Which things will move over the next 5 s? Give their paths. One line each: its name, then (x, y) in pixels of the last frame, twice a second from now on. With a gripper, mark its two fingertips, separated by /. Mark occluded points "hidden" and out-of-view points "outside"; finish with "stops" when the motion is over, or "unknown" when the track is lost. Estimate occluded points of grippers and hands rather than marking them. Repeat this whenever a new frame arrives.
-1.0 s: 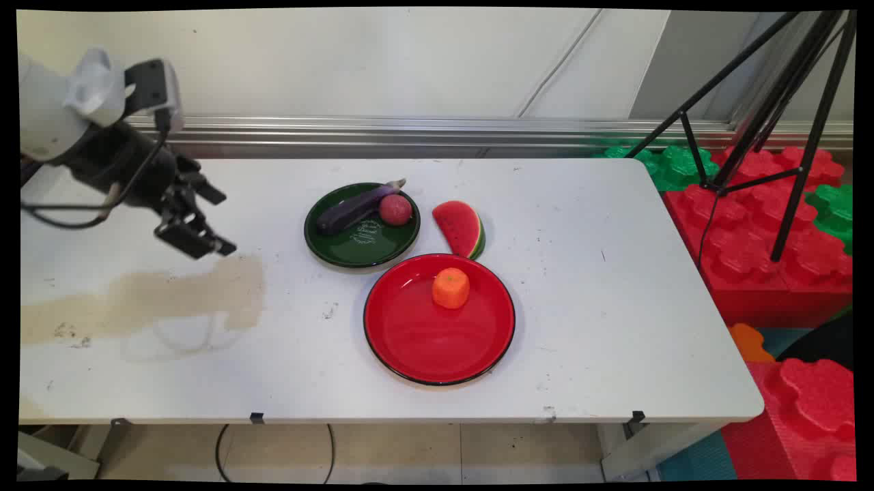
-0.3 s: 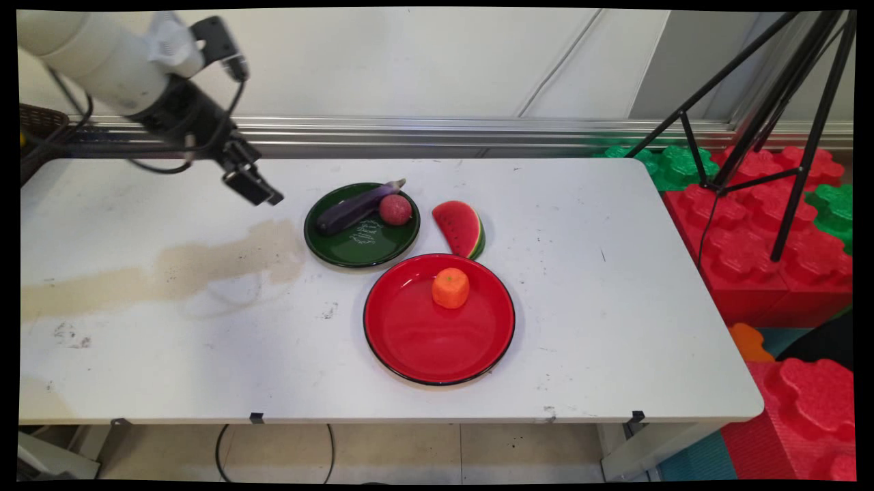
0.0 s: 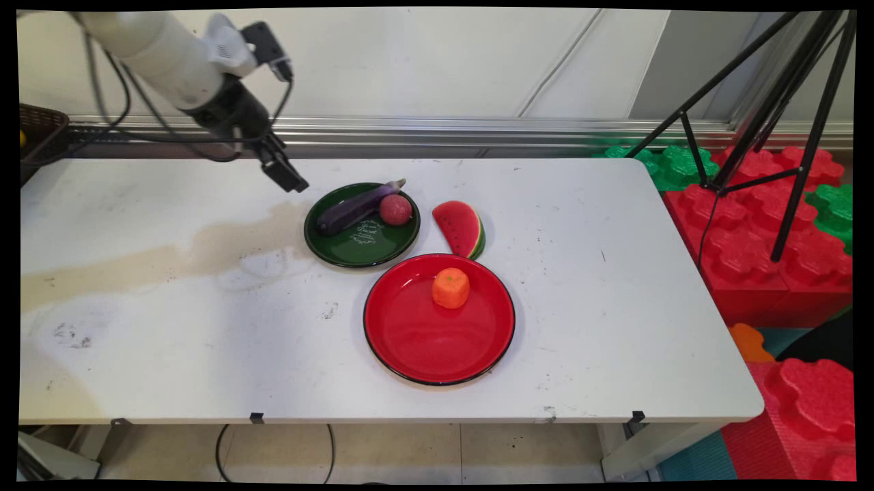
purple eggplant: (356, 207) (356, 207) (356, 207) (355, 205) (350, 193) (344, 156) (356, 151) (362, 195) (367, 247) (388, 286) (404, 299)
robot gripper: (303, 188)/(291, 181) (330, 199)/(322, 188) (348, 217)/(337, 200) (352, 217)/(343, 200) (344, 199)/(337, 186) (334, 162)/(328, 150) (345, 159)/(339, 144) (351, 206)/(344, 188) (355, 262)/(348, 240) (380, 302)/(370, 278) (402, 315)/(392, 292)

